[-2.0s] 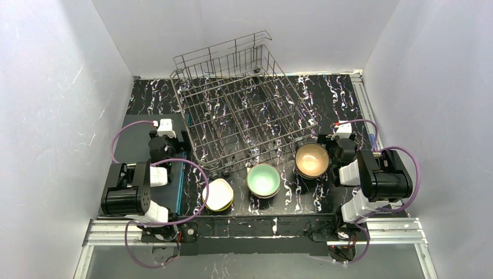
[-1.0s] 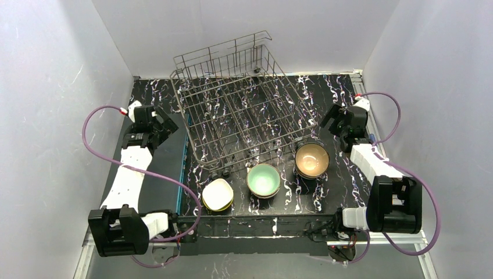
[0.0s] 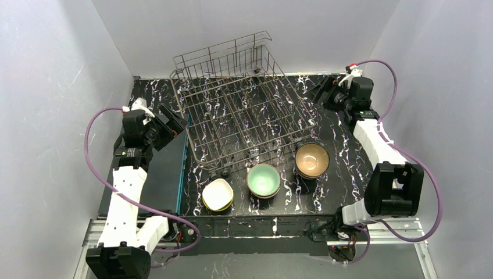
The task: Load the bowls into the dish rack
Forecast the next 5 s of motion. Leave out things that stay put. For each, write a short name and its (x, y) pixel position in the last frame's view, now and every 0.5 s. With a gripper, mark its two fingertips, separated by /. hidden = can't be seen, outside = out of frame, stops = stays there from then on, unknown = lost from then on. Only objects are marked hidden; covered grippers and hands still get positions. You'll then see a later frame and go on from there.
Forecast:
nested yellow and white bowls: (218, 195) (218, 195) (218, 195) (218, 195) (218, 195) (218, 196) (218, 197) (218, 195) (216, 189) (215, 184) (213, 184)
robot's left gripper: (172, 135)/(186, 120) (187, 143)/(197, 129) (194, 141)/(203, 130) (199, 137)/(208, 125) (195, 140)/(208, 128) (194, 141)/(207, 134) (191, 141)/(206, 138) (192, 147)/(207, 145) (194, 148)/(207, 138) (195, 139)/(204, 133) (197, 130)/(207, 122)
robot's right gripper: (306, 93)/(321, 100) (293, 112)/(304, 116) (296, 116)/(304, 118) (300, 122)/(308, 124) (299, 122)/(307, 125) (297, 121)/(309, 125) (292, 122)/(304, 125) (291, 120)/(303, 124) (293, 120)/(302, 122) (298, 120)/(304, 121) (299, 118)/(306, 120)

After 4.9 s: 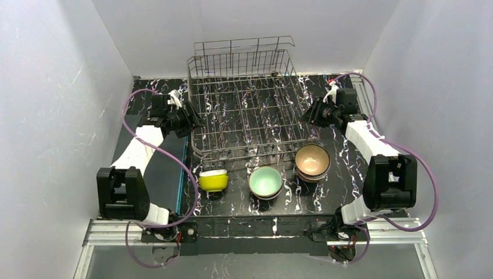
pale green bowl: (265, 181) (265, 181) (265, 181) (265, 181) (265, 181) (265, 181) (265, 181) (265, 181) (264, 180) (269, 170) (260, 127)
nested yellow and white bowls: (213, 181) (212, 202) stops
robot's left gripper: (197, 130)/(206, 123) (195, 130)/(209, 121) (181, 124)/(199, 115) (180, 139)/(198, 131) (222, 143)/(237, 142) (255, 167)/(268, 174) (271, 185)/(281, 196) (271, 196)/(274, 199) (273, 194)/(274, 195) (275, 181)/(276, 181) (266, 130)/(266, 130)
robot's right gripper: (299, 118)/(305, 120) (295, 116)/(305, 119) (295, 111)/(308, 115) (292, 112)/(307, 114) (291, 113)/(305, 115) (291, 112)/(306, 115) (292, 110)/(307, 113) (291, 110)/(307, 113) (288, 106)/(302, 108) (284, 101)/(298, 104) (284, 97)/(297, 101)

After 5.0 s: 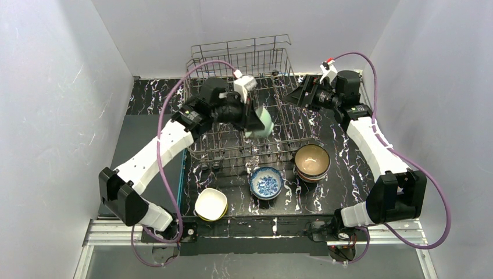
pale green bowl: (259, 123) (244, 109) (227, 106) (221, 107) (220, 107) (226, 110) (225, 113) (231, 114) (233, 121) (233, 126) (232, 127)
robot's left gripper: (263, 125)/(264, 125) (246, 114)/(247, 114) (234, 117)/(234, 118) (230, 119)/(230, 120) (228, 118)/(229, 119) (233, 121)/(234, 122) (239, 124)/(240, 125) stops
robot's right gripper: (284, 97)/(297, 101) (266, 101)/(279, 106) (239, 105)/(249, 111) (226, 105)/(234, 111) (225, 111)/(235, 117) (223, 109)/(232, 116) (224, 117)/(229, 120) (226, 116)/(235, 122) (238, 108)/(247, 115) (239, 111)/(247, 120) (239, 114)/(247, 123)

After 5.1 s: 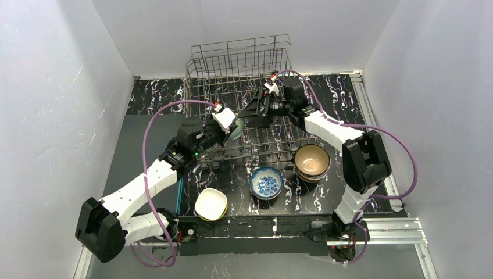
pale green bowl: (232, 127) (232, 129) (231, 131) (230, 130) (233, 129) (239, 123) (245, 118) (242, 119) (241, 119) (243, 116) (243, 116)
robot's left gripper: (236, 123)/(237, 124) (238, 127)/(238, 127) (239, 129)/(239, 130) (233, 120)/(238, 127) (215, 104)/(236, 116) (213, 104)/(234, 110) (226, 119)/(239, 122) (231, 121)/(231, 121) (230, 114)/(230, 114) (235, 112)/(236, 112) (237, 112)/(237, 112)
robot's right gripper: (238, 115)/(247, 124) (235, 119)/(244, 128) (236, 126)/(241, 132) (240, 131)/(241, 132) (244, 127)/(244, 127) (254, 117)/(254, 117) (260, 110)/(260, 110) (250, 104)/(266, 105) (249, 103)/(258, 105) (249, 109)/(256, 110) (248, 114)/(252, 115)

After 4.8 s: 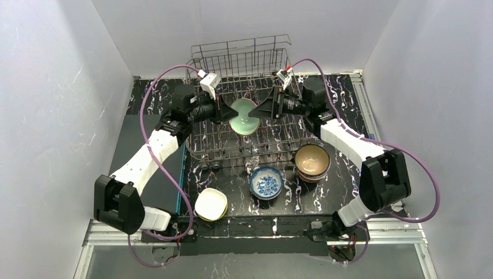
pale green bowl: (243, 116) (243, 116) (243, 118) (243, 118) (245, 115) (249, 104) (250, 97) (250, 95) (241, 88) (233, 81) (231, 81)
robot's left gripper: (237, 112)/(237, 112) (238, 111)/(238, 111) (237, 112)/(237, 113) (237, 114)/(237, 114) (232, 108)/(238, 110) (225, 106)/(239, 109) (217, 105)/(234, 107) (194, 100)/(211, 96) (192, 99)/(208, 94) (190, 101)/(206, 96) (177, 102)/(195, 95)
robot's right gripper: (249, 113)/(254, 114) (247, 114)/(250, 115) (247, 116)/(250, 118) (248, 118)/(251, 120) (246, 119)/(252, 119) (249, 109)/(258, 109) (250, 102)/(261, 98) (249, 100)/(258, 89) (242, 100)/(246, 83) (236, 91)/(237, 73) (234, 92)/(235, 74)

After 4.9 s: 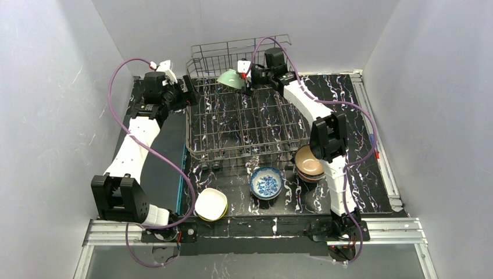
wire dish rack: (246, 101) (248, 101) (255, 101) (260, 102) (263, 104) stops
pale green bowl: (231, 80) (233, 83) (234, 84) (237, 89) (240, 93) (241, 92) (243, 87) (243, 85) (242, 87) (242, 93) (241, 95)
robot's left gripper: (181, 101)/(199, 95) (187, 112)/(201, 107) (201, 116)/(203, 116) (206, 116)/(209, 117) stops
robot's right gripper: (234, 91)/(235, 72) (236, 97)/(236, 79) (238, 94)/(238, 76) (243, 98)/(241, 79) (247, 102)/(243, 84) (248, 100)/(244, 82) (249, 97)/(245, 79) (252, 93)/(248, 75) (250, 96)/(246, 78) (250, 103)/(245, 86) (247, 104)/(242, 83)

